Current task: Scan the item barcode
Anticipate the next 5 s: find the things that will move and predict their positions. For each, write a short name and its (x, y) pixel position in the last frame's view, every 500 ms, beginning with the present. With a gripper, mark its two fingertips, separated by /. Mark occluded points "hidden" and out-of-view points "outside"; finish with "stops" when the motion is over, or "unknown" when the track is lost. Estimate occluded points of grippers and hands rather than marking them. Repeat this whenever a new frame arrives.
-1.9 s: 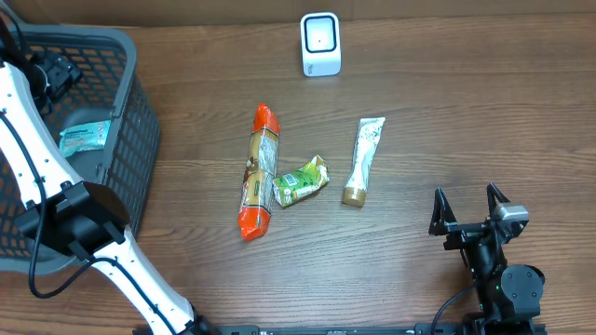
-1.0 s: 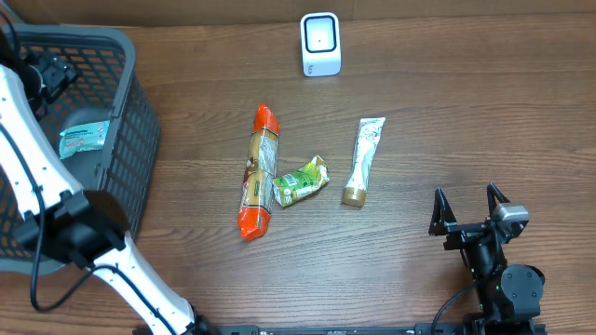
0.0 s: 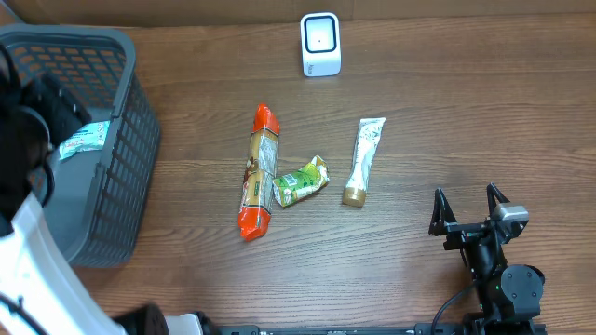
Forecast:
teal wipes packet: (87, 138) (87, 138) (87, 138) (87, 138) (87, 138) (87, 138) hidden hidden hidden (102, 47) (224, 80)
robot's left gripper: (26, 132)/(68, 101) (20, 148)/(62, 110) outside/(27, 58) (25, 144)/(57, 101) (48, 143)/(77, 106) (76, 150)/(107, 119) (76, 149)/(104, 117) (94, 146)/(100, 138) (93, 145)/(95, 143) (42, 64)/(44, 62) (254, 113)/(257, 113)

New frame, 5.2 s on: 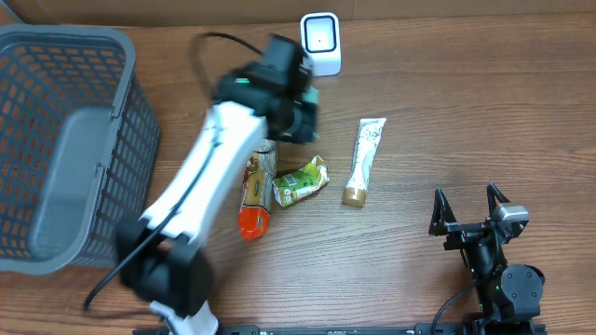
teal wipes packet: (304, 102) (339, 171) (332, 167) stops
robot's left gripper: (306, 135)/(309, 136) (324, 166)/(358, 173) (309, 134)/(349, 144) (186, 164)/(244, 159) (186, 196)/(238, 192) (193, 199)/(252, 205) stops
robot's right gripper: (442, 191)/(491, 187) (442, 191)/(491, 187) (442, 191)/(491, 187) (442, 191)/(491, 187) (442, 191)/(491, 187) (440, 192)/(487, 187) (428, 199)/(469, 191) (427, 190)/(468, 183) (389, 145)/(420, 148) (359, 158)/(386, 163) (358, 162)/(386, 165)

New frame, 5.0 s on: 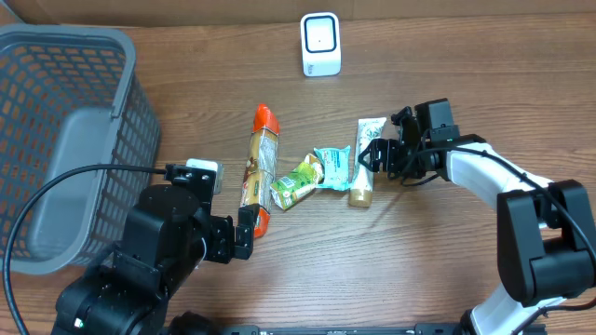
white tube with gold cap: (366, 161) (368, 161) (394, 162) (431, 162) (418, 171) (408, 172) (408, 172) (405, 171) (407, 173) (418, 178) (410, 175)
robot's right gripper: (358, 162)/(386, 165) (362, 166)/(373, 166) (406, 167)/(410, 167) (433, 169)/(436, 169) (400, 184)/(425, 180) (357, 177)/(392, 173) (409, 146)/(444, 158) (389, 181)/(412, 186) (409, 184)/(411, 184) (398, 174)/(413, 193) (382, 159)/(414, 172)

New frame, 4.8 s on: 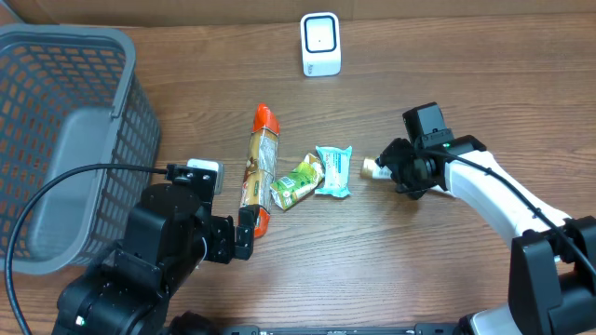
white tube with gold cap: (410, 176) (411, 174) (412, 173) (412, 173) (403, 168) (399, 162) (394, 154) (379, 145) (367, 136) stops
robot's left gripper: (194, 201)/(252, 208) (194, 201)/(252, 208) (194, 201)/(252, 208) (194, 201)/(252, 208) (194, 201)/(252, 208) (194, 201)/(252, 208) (195, 201)/(253, 208) (195, 201)/(253, 208) (195, 201)/(253, 208) (197, 201)/(255, 209) (176, 203)/(236, 199)
robot's right gripper: (380, 165)/(402, 184) (395, 147)/(439, 147) (399, 179)/(433, 166) (401, 194)/(430, 183) (400, 191)/(403, 190) (391, 176)/(400, 178) (392, 177)/(393, 177) (377, 163)/(378, 163) (367, 161)/(367, 161) stops

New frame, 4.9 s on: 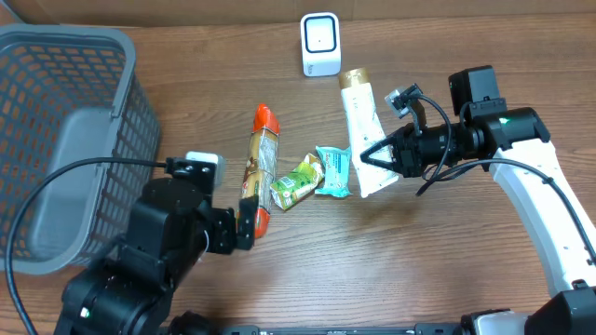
white tube with gold cap: (366, 133) (368, 128) (369, 129) (370, 129) (370, 129) (370, 129) (370, 129) (370, 129) (370, 129) (372, 86) (367, 30)
robot's left gripper: (193, 194)/(252, 199) (173, 194)/(227, 180) (180, 184)/(232, 173) (131, 166)/(182, 149) (136, 166)/(186, 150) (144, 166)/(191, 151) (150, 170)/(195, 154) (152, 165)/(199, 163) stops
robot's right gripper: (366, 159)/(367, 159) (366, 153)/(367, 153) (369, 154)/(370, 153) (370, 154)/(371, 153) (370, 154)/(371, 153) (370, 155)/(371, 154) (370, 155)/(371, 154) (370, 155)/(371, 154) (370, 155)/(371, 154) (375, 143)/(376, 142) (367, 49)/(369, 48)

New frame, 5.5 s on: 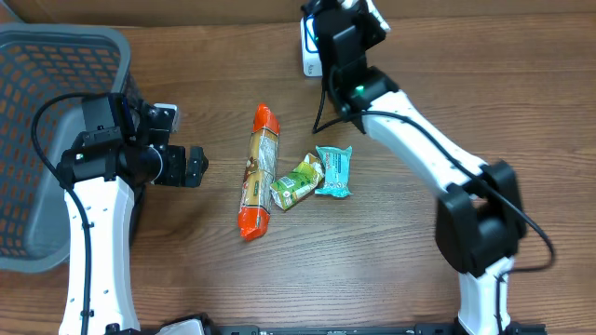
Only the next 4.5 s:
white tube with gold cap: (349, 0) (341, 20) (341, 27) (342, 33) (347, 63) (413, 102) (478, 140) (521, 163) (528, 164) (529, 165)
robot's right gripper: (363, 7)/(365, 6) (361, 33)/(362, 32) (362, 41)/(363, 40) (360, 44)/(360, 43) (351, 64)/(352, 63) (440, 106)/(441, 107) (482, 157)/(482, 159) (506, 146)/(511, 164) (485, 129)/(508, 163) (407, 131)/(439, 145)

